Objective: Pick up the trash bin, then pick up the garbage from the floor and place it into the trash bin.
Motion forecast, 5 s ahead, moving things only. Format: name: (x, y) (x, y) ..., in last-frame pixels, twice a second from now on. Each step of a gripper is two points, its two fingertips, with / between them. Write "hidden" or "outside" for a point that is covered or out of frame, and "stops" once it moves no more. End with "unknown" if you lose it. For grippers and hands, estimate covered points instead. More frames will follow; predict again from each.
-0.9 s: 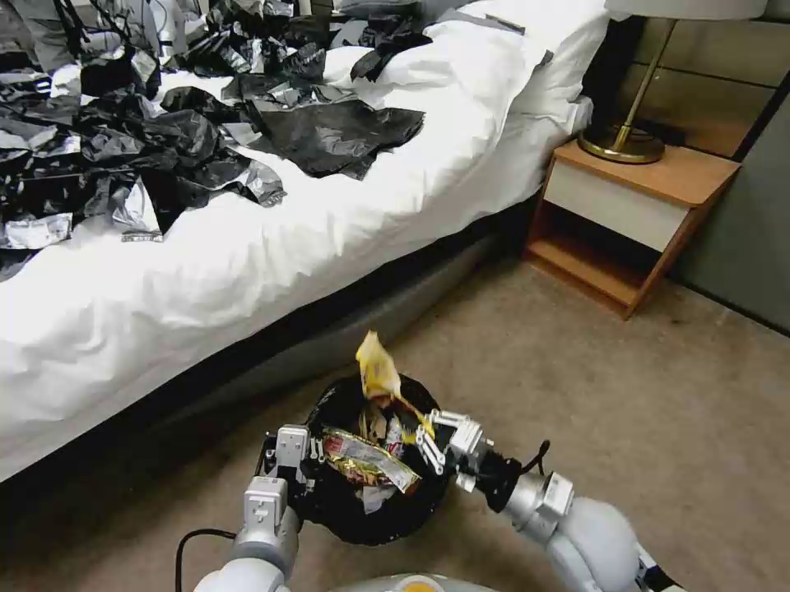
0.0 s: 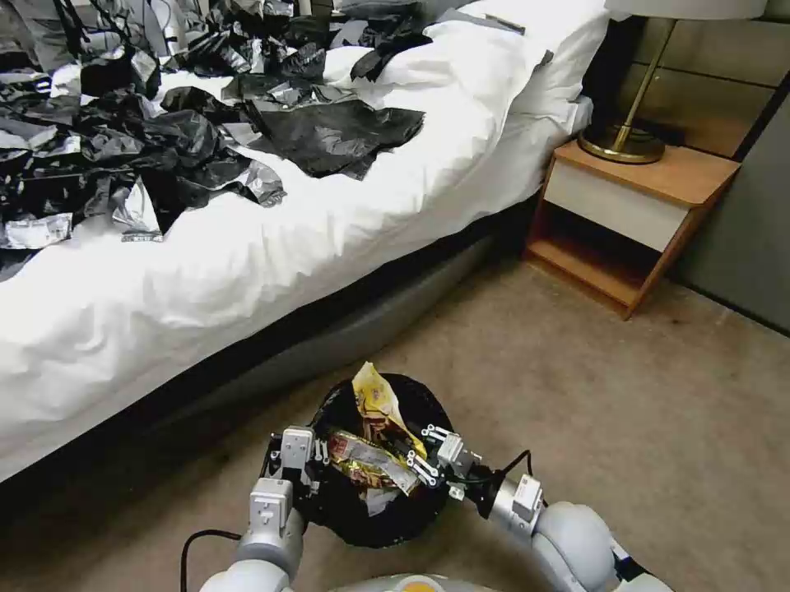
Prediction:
yellow snack wrapper: (384, 411) (373, 456) stops
robot's right gripper: (395, 420)/(385, 436) (411, 408)/(382, 453) (422, 395)/(386, 448) (551, 278)/(483, 299) (602, 346)/(537, 353) (567, 365)/(507, 377) (542, 357)/(484, 372) (541, 355)/(483, 370) (540, 353)/(481, 369) stops

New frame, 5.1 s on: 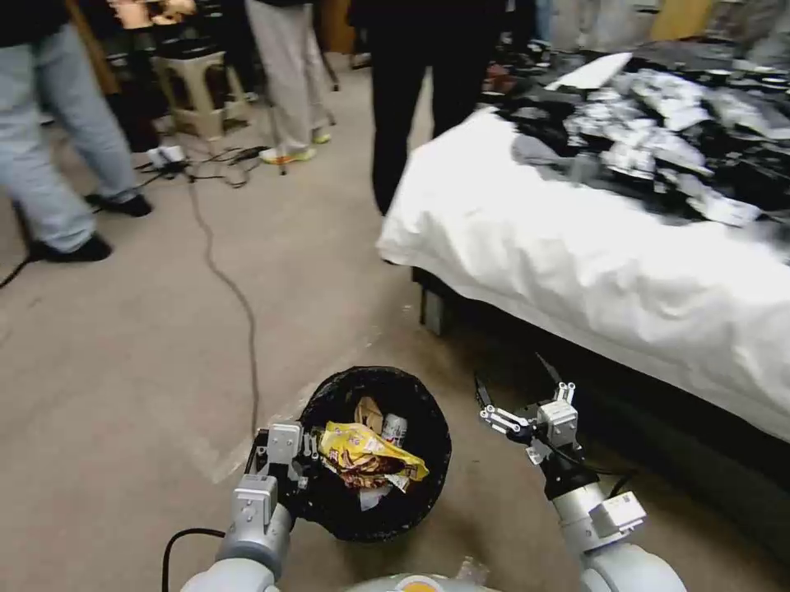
trash bin with black liner: (372, 454) (368, 446) (361, 436) (361, 434) (359, 431) (334, 414) (297, 412) (292, 427) (291, 427) stops
yellow snack wrapper: (368, 454) (364, 448) (357, 439) (357, 437) (356, 433) (336, 420) (305, 422) (299, 436) (298, 432) (296, 424) (295, 418)
robot's left gripper: (308, 412)/(308, 412) (303, 406)/(303, 406) (293, 398)/(294, 398) (294, 396)/(295, 396) (297, 397)/(298, 397) (268, 385)/(269, 385) (235, 406)/(235, 406) (234, 432)/(234, 432) (228, 434)/(256, 421) (208, 410)/(264, 389) (233, 379)/(297, 381)

